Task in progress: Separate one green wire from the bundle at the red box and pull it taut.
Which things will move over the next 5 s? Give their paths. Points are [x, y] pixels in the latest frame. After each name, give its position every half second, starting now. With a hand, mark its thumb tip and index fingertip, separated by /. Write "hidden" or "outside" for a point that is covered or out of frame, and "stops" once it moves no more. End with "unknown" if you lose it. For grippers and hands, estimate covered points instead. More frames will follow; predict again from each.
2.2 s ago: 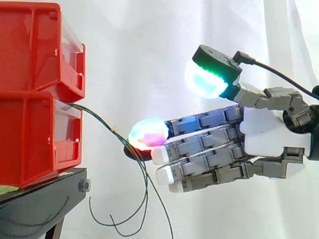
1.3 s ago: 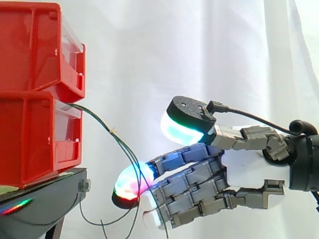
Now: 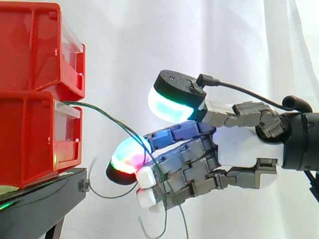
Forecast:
green wire: [142, 143] [144, 138] [147, 133] [147, 132] [145, 132] [143, 134] [158, 112] [170, 102] [171, 82] [178, 79] [179, 78]
green wire: [150, 153] [155, 151] [160, 149] [165, 148] [168, 148] [168, 148] [192, 122] [213, 106] [222, 96] [230, 93] [231, 93]
green wire: [156, 164] [158, 163] [159, 161] [160, 160] [159, 160] [159, 160] [172, 143] [187, 129] [186, 119] [191, 109] [192, 108]
five-fingered robot hand: [162, 109]/[128, 152] [159, 110]/[130, 146] [156, 112]/[131, 140] [152, 113]/[130, 136] [147, 115]/[126, 135] [140, 122]/[120, 134] [148, 99]/[129, 112] [160, 89]/[140, 104] [166, 63]/[143, 88] [170, 63]/[154, 84] [171, 60]/[156, 84]

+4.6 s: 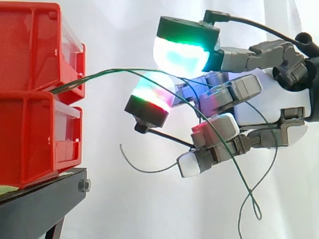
green wire: [179, 79] [179, 78] [179, 80] [177, 79] [176, 77] [174, 76] [174, 74] [173, 72] [171, 70] [168, 64] [167, 61]
green wire: [231, 93] [231, 93] [229, 99] [226, 102] [226, 99] [227, 98] [225, 98] [221, 98] [217, 98] [219, 94] [216, 94]
green wire: [193, 107] [191, 109] [193, 115] [194, 118] [192, 115] [190, 112] [187, 110] [187, 105] [187, 102] [187, 99] [189, 96]
five-fingered robot hand: [171, 65]/[157, 84] [171, 59]/[156, 84] [170, 58]/[156, 85] [166, 56]/[156, 85] [166, 54]/[155, 83] [168, 56]/[154, 81] [172, 62]/[154, 79] [172, 51]/[154, 76] [171, 54]/[153, 74] [173, 52]/[152, 71] [172, 48]/[152, 69]

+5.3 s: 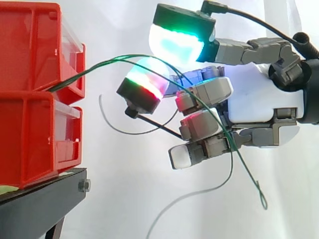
green wire: [167, 64] [166, 58] [169, 55] [167, 63] [168, 66] [167, 62] [166, 57] [167, 56] [165, 57] stops
green wire: [207, 99] [206, 93] [218, 91] [219, 93] [216, 97] [219, 91] [221, 86] [220, 87] [218, 87] stops
green wire: [189, 93] [191, 97] [189, 103] [190, 101] [185, 119] [192, 114] [198, 109] [193, 110] [193, 110] [194, 111] [195, 113]
five-fingered robot hand: [166, 52]/[152, 69] [168, 54]/[152, 67] [168, 41]/[153, 66] [165, 49]/[153, 68] [169, 54]/[155, 75] [168, 50]/[157, 72] [168, 47]/[158, 69] [168, 44]/[159, 68] [166, 47]/[160, 69] [167, 48]/[159, 68] [168, 49]/[159, 67]

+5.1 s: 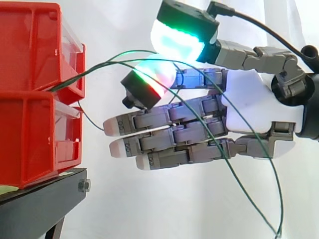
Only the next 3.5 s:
green wire: [164, 57] [188, 82] [210, 102] [205, 117] [201, 128] [197, 120] stops
green wire: [217, 88] [194, 113] [190, 125] [176, 129] [161, 133] [158, 131] stops
green wire: [195, 113] [173, 133] [163, 141] [155, 146] [149, 149] stops
five-fingered robot hand: [168, 49]/[159, 67] [204, 75]/[198, 95] [242, 95]/[236, 115] [233, 111]/[225, 128] [227, 121]/[217, 136] [223, 112]/[212, 127] stops

